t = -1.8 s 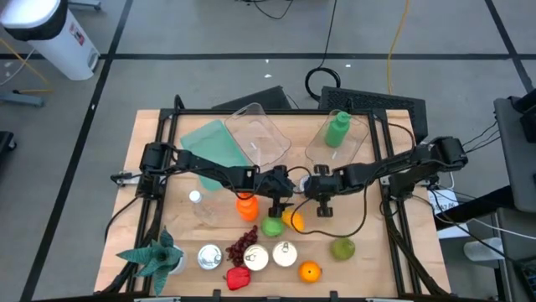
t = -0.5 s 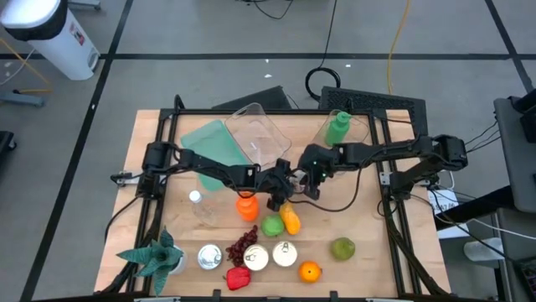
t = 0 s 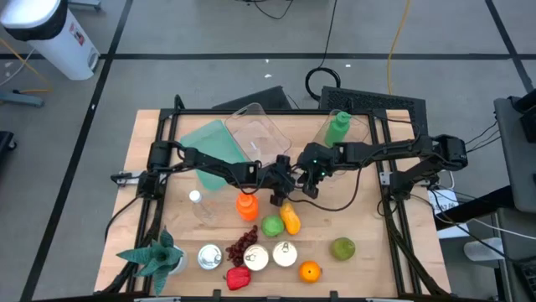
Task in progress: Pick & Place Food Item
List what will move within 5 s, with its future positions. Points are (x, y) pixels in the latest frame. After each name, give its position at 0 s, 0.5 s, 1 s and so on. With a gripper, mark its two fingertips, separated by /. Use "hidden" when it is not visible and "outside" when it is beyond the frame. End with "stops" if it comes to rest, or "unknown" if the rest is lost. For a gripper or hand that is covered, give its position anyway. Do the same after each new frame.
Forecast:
silver can with printed label: (298, 179) (298, 179) (294, 178) (291, 177) (273, 155) (253, 135) (227, 126) (199, 122) (185, 117) hidden hidden
robot's left gripper: (298, 174)/(295, 187) (297, 181)/(295, 188) (291, 180)/(290, 187) (288, 175)/(288, 183) (260, 139)/(262, 148) (254, 135)/(257, 144) (203, 116)/(209, 123) (182, 124)/(187, 131) (182, 119)/(184, 127) (182, 115)/(182, 123) (187, 121)/(186, 127)
robot's right gripper: (297, 182)/(297, 181) (297, 182)/(297, 182) (294, 183)/(294, 179) (304, 176)/(305, 169) (302, 183)/(303, 178) (303, 186)/(303, 186) (304, 187)/(304, 187) (304, 187)/(304, 187) (304, 187)/(304, 187) (305, 187)/(305, 187) (301, 194)/(301, 194)

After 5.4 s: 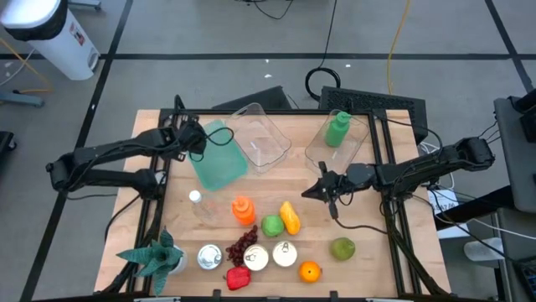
silver can with printed label: hidden hidden (212, 144) hidden hidden hidden (212, 148) hidden (217, 152) (217, 152) (216, 165)
robot's left gripper: (194, 126)/(191, 132) (204, 131)/(200, 136) (212, 137)/(209, 142) (212, 140)/(207, 146) (213, 139)/(205, 148) (206, 140)/(198, 149) (197, 144)/(189, 153) (203, 138)/(199, 143) (213, 138)/(213, 139) (208, 147)/(208, 147) (200, 153)/(200, 153)

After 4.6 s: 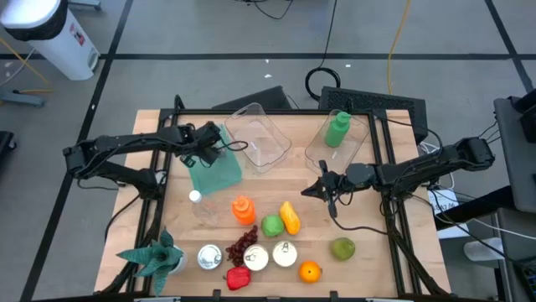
silver can with printed label: (217, 152) (216, 168) (221, 171) (222, 171) (221, 167) hidden hidden hidden hidden (221, 164) (221, 164)
robot's left gripper: (205, 149)/(205, 149) (202, 153)/(201, 153) (209, 153)/(209, 153) (209, 172)/(209, 172) (220, 173)/(220, 173) (225, 161)/(225, 161) (215, 155)/(215, 155) (216, 143)/(216, 143) (218, 154)/(218, 154) (219, 147)/(219, 148) (205, 122)/(205, 122)

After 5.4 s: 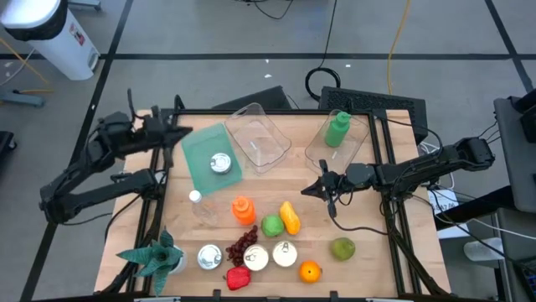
yellow papaya: (290, 217) (290, 217) (290, 217) (290, 217) (290, 217) (290, 217) (289, 213) (292, 205) stops
robot's left gripper: (194, 131)/(194, 131) (192, 140)/(192, 140) (196, 139)/(197, 139) (201, 142)/(201, 142) stops
robot's right gripper: (301, 193)/(301, 193) (301, 192)/(301, 192) (301, 192)/(301, 192) (301, 190)/(301, 190) (300, 200)/(300, 200) (290, 226)/(290, 226) (290, 226)/(290, 226) (291, 218)/(291, 218) (287, 205)/(289, 196) (286, 211)/(291, 197) (283, 210)/(290, 193)

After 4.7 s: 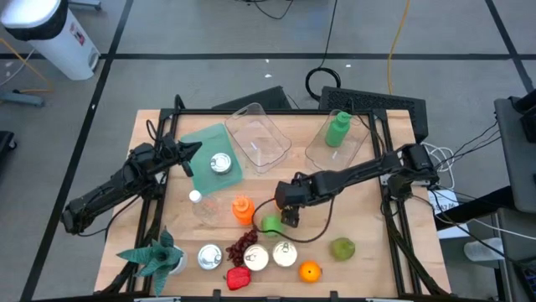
yellow papaya: (287, 206) (292, 206) (303, 205) (325, 201) hidden (334, 198) (332, 195) (325, 195) (304, 203) (292, 209) (290, 209)
robot's right gripper: (284, 211)/(290, 194) (282, 210)/(290, 193) (293, 209)/(300, 193) (296, 208)/(298, 190) (320, 208)/(332, 193) (329, 208)/(343, 197) (330, 207)/(343, 196) (323, 201)/(337, 190) (300, 220)/(308, 205) (298, 221)/(302, 203) (289, 214)/(287, 195)

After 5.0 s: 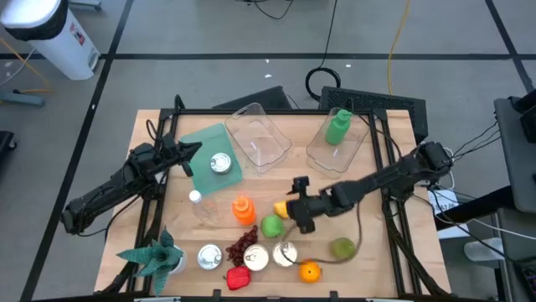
yellow papaya: (290, 209) (291, 210) (290, 199) (279, 157) (265, 124) (256, 129) (257, 135) (257, 138) (255, 138) stops
robot's right gripper: (289, 214)/(287, 195) (291, 222)/(290, 205) (290, 213)/(289, 201) (273, 153)/(276, 139) (257, 130)/(261, 118) (251, 137)/(254, 126) (252, 142)/(255, 130) (254, 146)/(257, 134) (251, 136)/(255, 124) (294, 136)/(293, 135) (324, 163)/(324, 163)

